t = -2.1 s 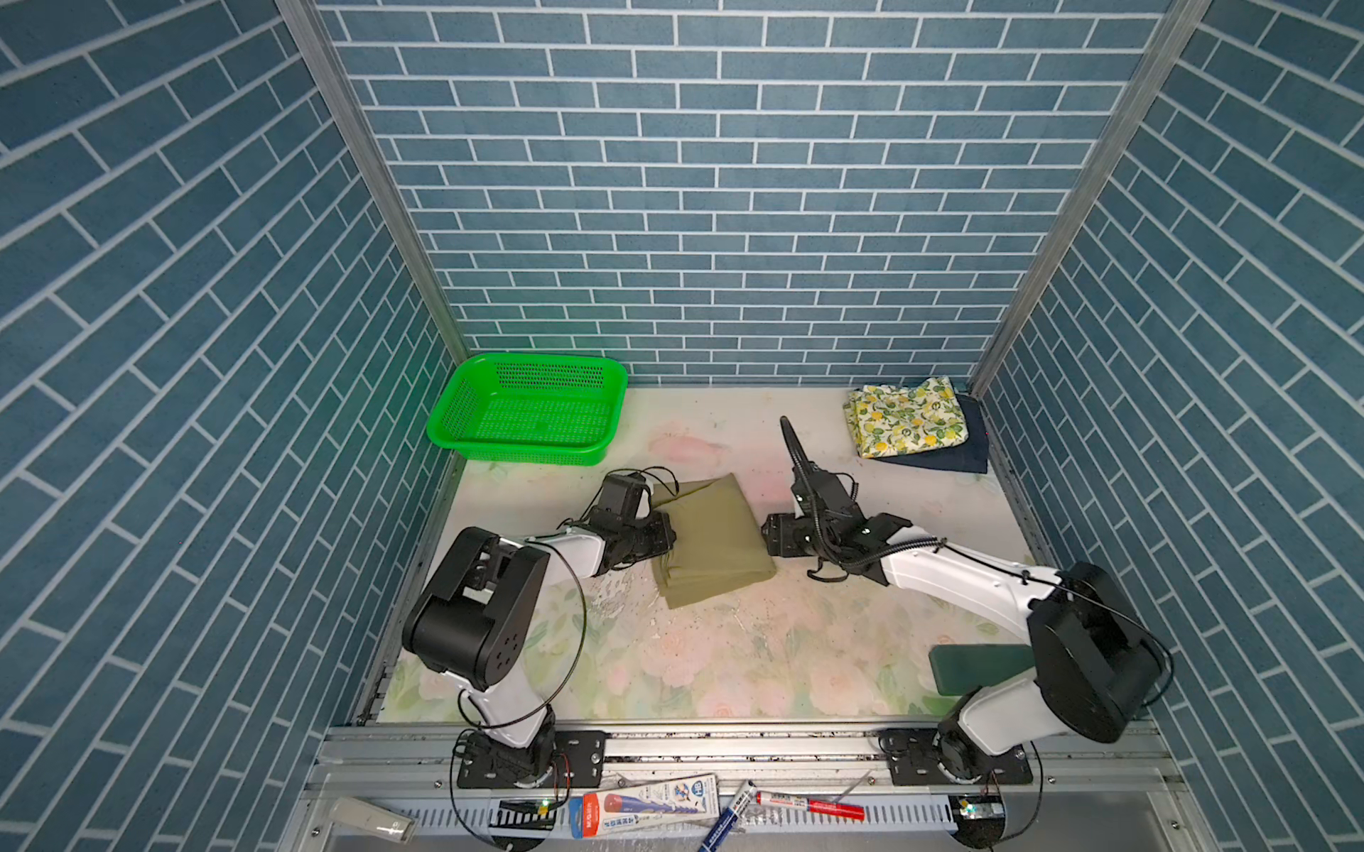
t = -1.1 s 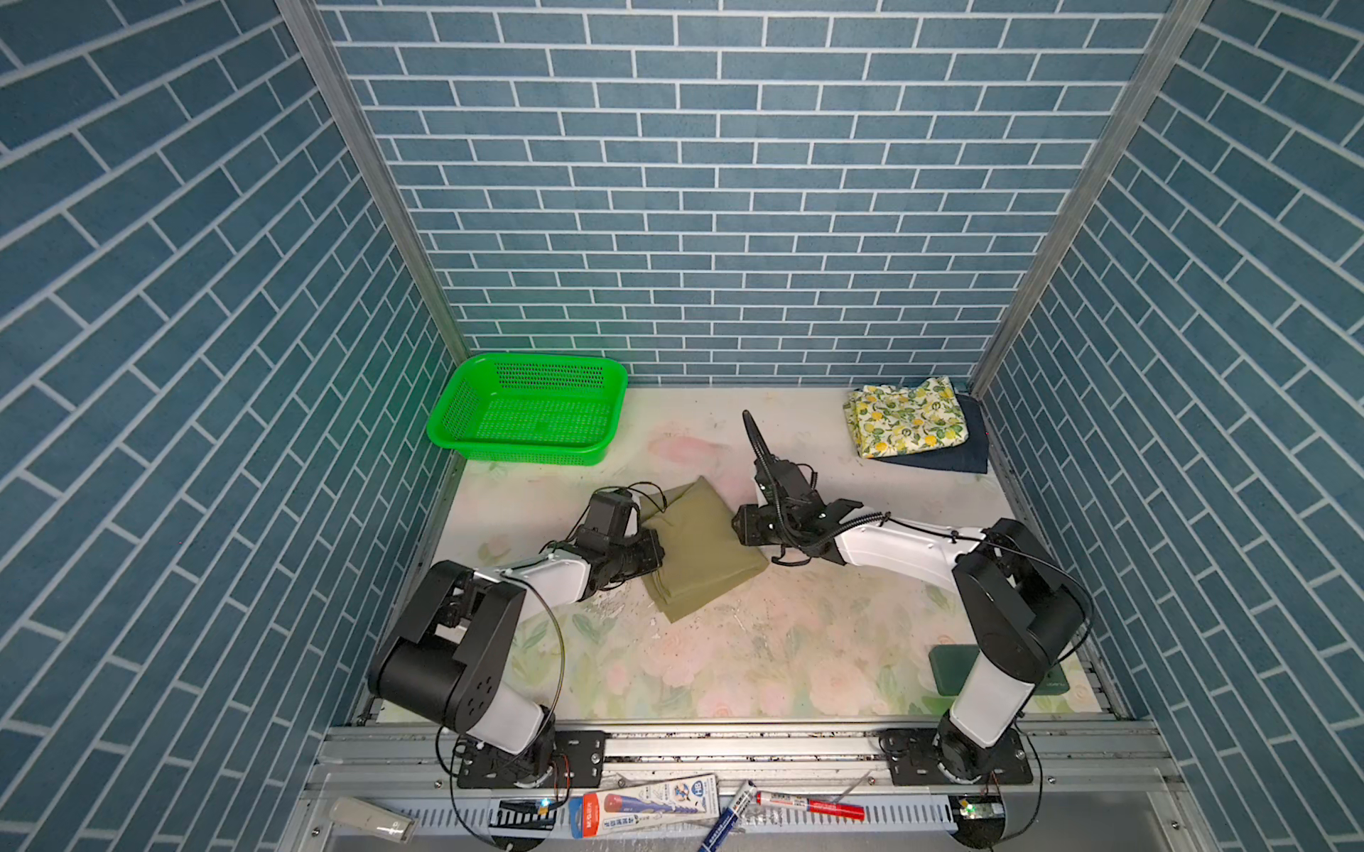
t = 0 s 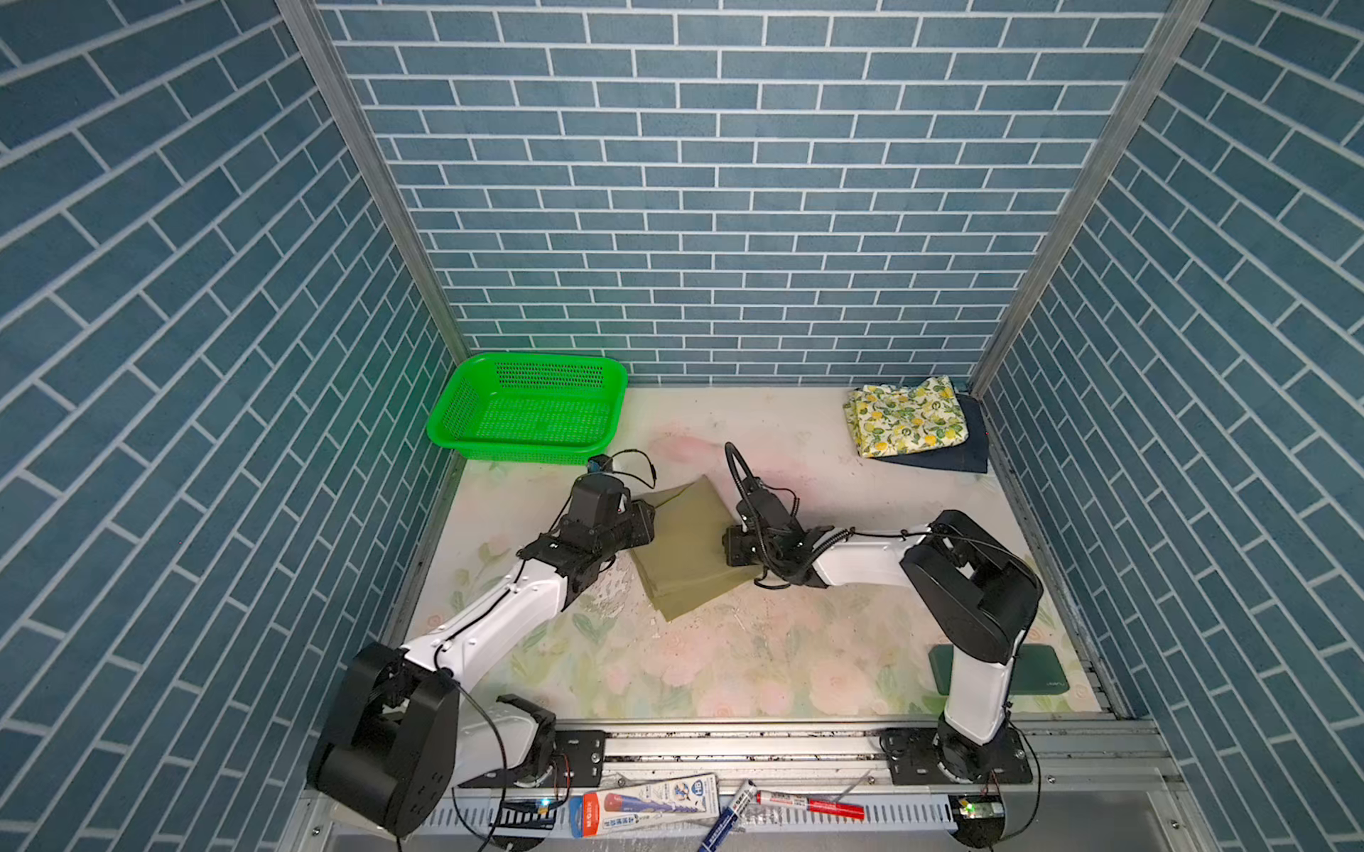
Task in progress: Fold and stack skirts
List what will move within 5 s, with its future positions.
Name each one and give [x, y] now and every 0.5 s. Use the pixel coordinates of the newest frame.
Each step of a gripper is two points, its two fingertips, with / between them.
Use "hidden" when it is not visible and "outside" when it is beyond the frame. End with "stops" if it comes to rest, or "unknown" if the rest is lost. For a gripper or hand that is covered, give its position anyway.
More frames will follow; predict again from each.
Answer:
olive green folded skirt: [693, 547] [695, 547] [696, 547] [698, 547] [702, 545] [715, 535] [756, 492] [800, 432] [822, 400] [838, 395] [861, 397]
robot's left gripper: [635, 516]/[655, 511] [662, 533]/[674, 532] [660, 535]/[668, 534] [667, 530]/[667, 530] [673, 520]/[673, 520] [678, 515]/[682, 515] [673, 514]/[712, 521] [686, 530]/[724, 536] [695, 537]/[731, 543] stops
robot's right gripper: [722, 542]/[732, 542] [726, 544]/[735, 544] [730, 538]/[761, 537] [713, 513]/[743, 510] [699, 502]/[718, 498] [717, 503]/[719, 503] [784, 454]/[786, 454] [809, 383]/[811, 383] [834, 354]/[836, 354] [847, 332]/[849, 332] [880, 339]/[882, 339]

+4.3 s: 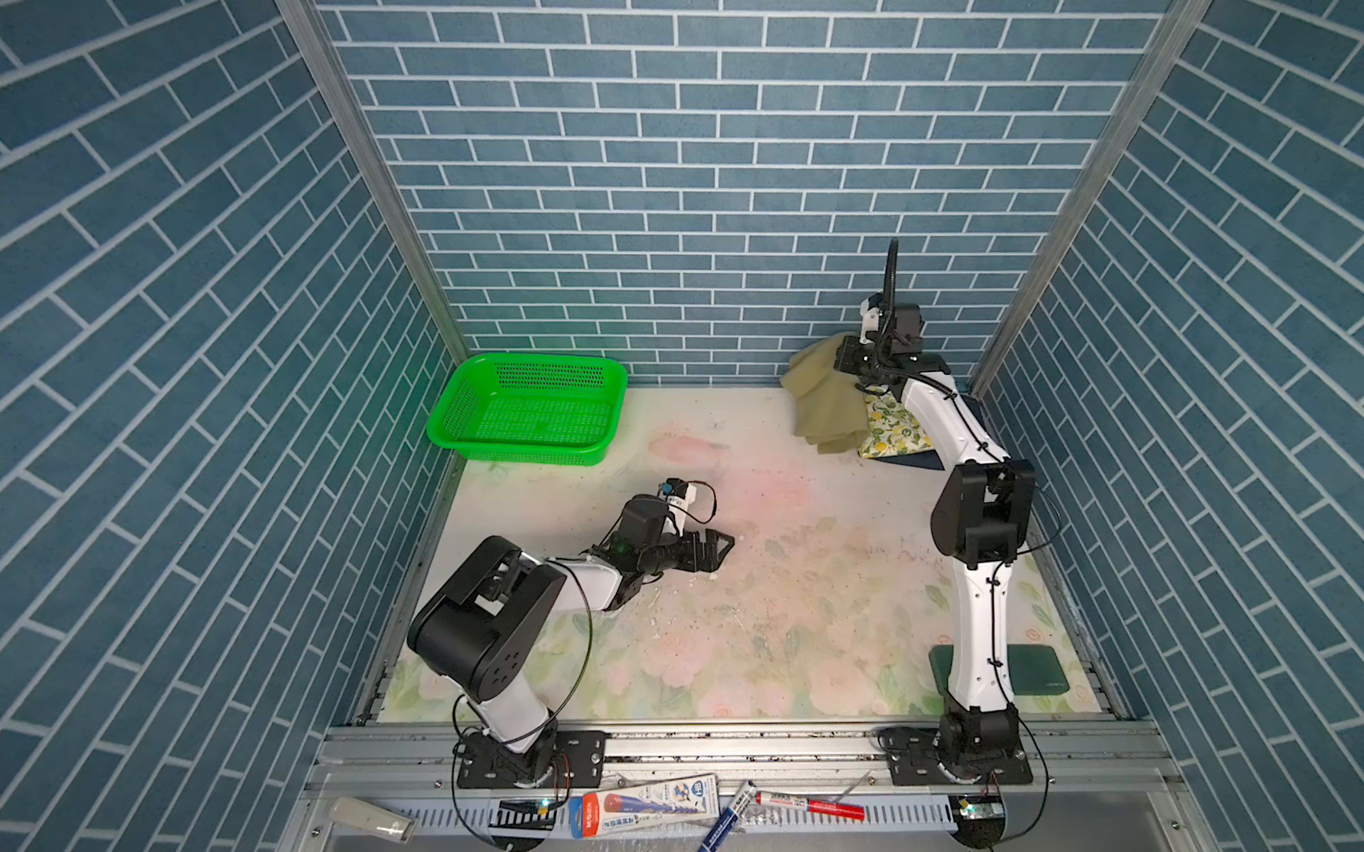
olive green folded skirt: [829, 394] [852, 396] [875, 398] [897, 400] [904, 403] stops
robot's left gripper: [697, 537]/[733, 543] [700, 537]/[736, 542] [702, 537]/[737, 542] [704, 538]/[739, 542] [704, 539]/[739, 542] [703, 538]/[738, 542] [693, 519]/[734, 524] [614, 460]/[670, 458] [514, 490]/[571, 472] [494, 522]/[547, 511] [515, 517]/[567, 509]
robot's right gripper: [839, 349]/[840, 350] [867, 335]/[868, 336] [903, 343]/[904, 344] [922, 362]/[924, 363] [932, 362]/[934, 362] [928, 370]/[959, 379] [934, 363]/[981, 373] [919, 392]/[971, 401] [949, 462]/[1007, 478] [941, 505]/[994, 521] [937, 497]/[988, 513]

